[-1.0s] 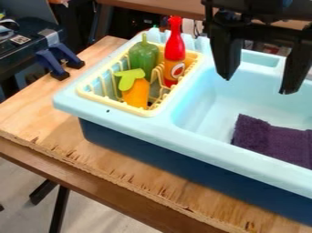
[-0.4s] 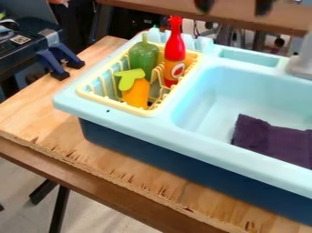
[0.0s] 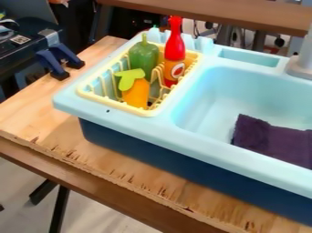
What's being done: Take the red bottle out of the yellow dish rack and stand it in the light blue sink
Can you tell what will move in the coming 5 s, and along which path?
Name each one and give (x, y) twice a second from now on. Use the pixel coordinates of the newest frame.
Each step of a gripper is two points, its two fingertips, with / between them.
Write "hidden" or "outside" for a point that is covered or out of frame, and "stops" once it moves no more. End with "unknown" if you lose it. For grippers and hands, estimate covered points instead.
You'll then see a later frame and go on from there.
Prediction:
red sauce bottle: (175, 55) (175, 55) (175, 55) (175, 55) (186, 45) (201, 32) (215, 19) (219, 53) (220, 75) (215, 84) (213, 87)
black robot gripper: outside (162, 12)/(196, 15) (162, 16)/(192, 19) (160, 24)/(183, 27) outside outside outside (213, 24)/(227, 25) (214, 53)/(227, 55) (207, 62)/(220, 64) (192, 50)/(225, 53)

